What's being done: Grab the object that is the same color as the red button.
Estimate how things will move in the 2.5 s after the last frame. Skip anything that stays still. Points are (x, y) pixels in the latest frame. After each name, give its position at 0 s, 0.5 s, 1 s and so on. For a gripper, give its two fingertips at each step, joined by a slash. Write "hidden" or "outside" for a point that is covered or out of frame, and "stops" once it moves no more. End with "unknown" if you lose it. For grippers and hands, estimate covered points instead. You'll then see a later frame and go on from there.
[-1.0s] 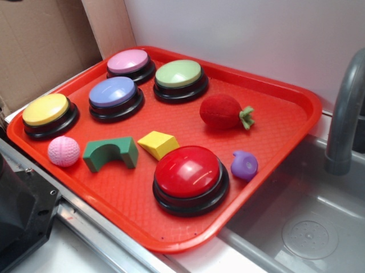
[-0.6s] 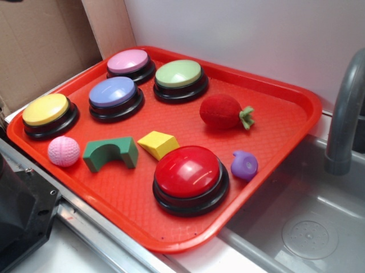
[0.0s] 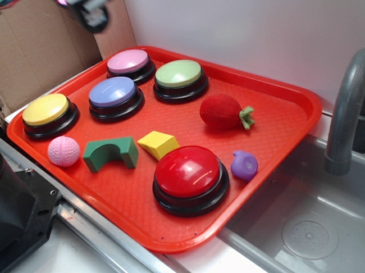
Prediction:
red plush strawberry: (225, 112) (225, 112) (225, 112) (226, 107) (216, 94) (209, 83)
robot's right gripper: (75, 10)/(96, 27) (157, 43)/(173, 69) (200, 85)/(214, 115) (218, 98)/(232, 128) (217, 104)/(228, 127) (183, 69)/(199, 84)

